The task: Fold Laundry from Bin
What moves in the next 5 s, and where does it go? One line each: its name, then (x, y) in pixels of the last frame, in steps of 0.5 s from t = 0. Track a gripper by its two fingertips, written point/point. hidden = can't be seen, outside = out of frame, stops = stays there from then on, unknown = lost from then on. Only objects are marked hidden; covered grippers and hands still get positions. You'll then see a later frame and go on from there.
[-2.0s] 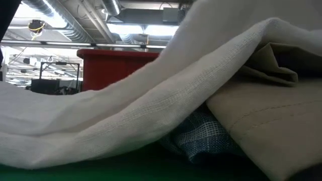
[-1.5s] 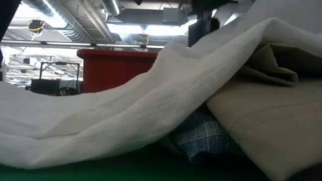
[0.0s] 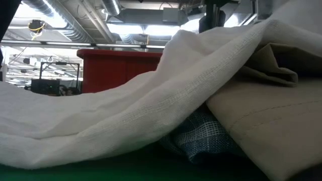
robot's right gripper: outside outside outside outside/(275, 10) (294, 21)/(271, 32) (309, 33)/(281, 44) (297, 34)/(292, 36) (300, 32)/(283, 41) (297, 41)/(280, 49) (312, 32)/(311, 33) outside

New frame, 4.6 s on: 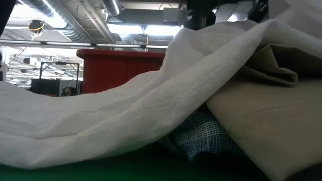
robot's left gripper: outside outside (268, 9)/(269, 7) outside (260, 0)/outside (252, 29)/(264, 9) (273, 25)/outside (282, 20)/(283, 19) (253, 5)/(254, 5) (221, 46)/(221, 46) (208, 54)/(208, 54)
robot's right gripper: (319, 21)/(319, 21) outside outside outside outside outside outside outside outside outside outside

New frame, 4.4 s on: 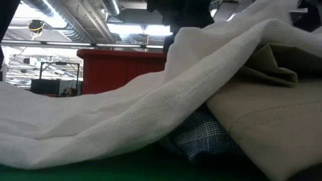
robot's left gripper: (223, 42)/(223, 42) (215, 53)/(215, 53) (206, 44)/(206, 44) (206, 43)/(206, 43) (207, 43)/(207, 43) (207, 43)/(207, 43) (207, 43)/(207, 43) (220, 27)/(220, 27) (230, 8)/(231, 5) (210, 34)/(215, 21) (191, 22)/(193, 9)

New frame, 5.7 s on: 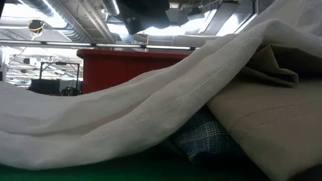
white linen cloth: (156, 98) (156, 98) (156, 98) (156, 98) (156, 98) (156, 98) (156, 98) (156, 98) (155, 99) (154, 100) (147, 98)
robot's left gripper: (163, 24)/(162, 9) (67, 43)/(61, 31) outside outside outside outside outside outside outside outside outside
robot's right gripper: outside outside outside outside outside/(309, 6) outside/(316, 9) outside/(317, 11) outside/(319, 11) outside/(319, 11) outside/(319, 11) outside

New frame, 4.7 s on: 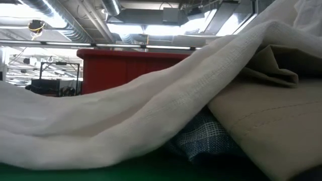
white linen cloth: (154, 100) (141, 94) (126, 83) (158, 81) (186, 65) (201, 53) (202, 56) (202, 59) (205, 58) (210, 51) (201, 63)
robot's right gripper: outside/(319, 11) outside outside outside outside outside outside outside outside outside outside

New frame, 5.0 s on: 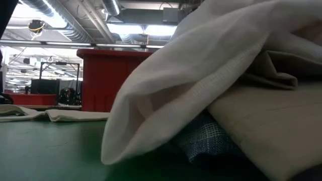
robot's left gripper: outside outside outside outside outside outside outside outside outside (95, 23)/(96, 2) (94, 67)/(102, 54)
robot's right gripper: outside outside outside outside (259, 20)/(241, 34) (286, 47)/(274, 49) (280, 23)/(267, 28) (289, 56)/(275, 59) outside/(321, 56) outside outside/(320, 15)

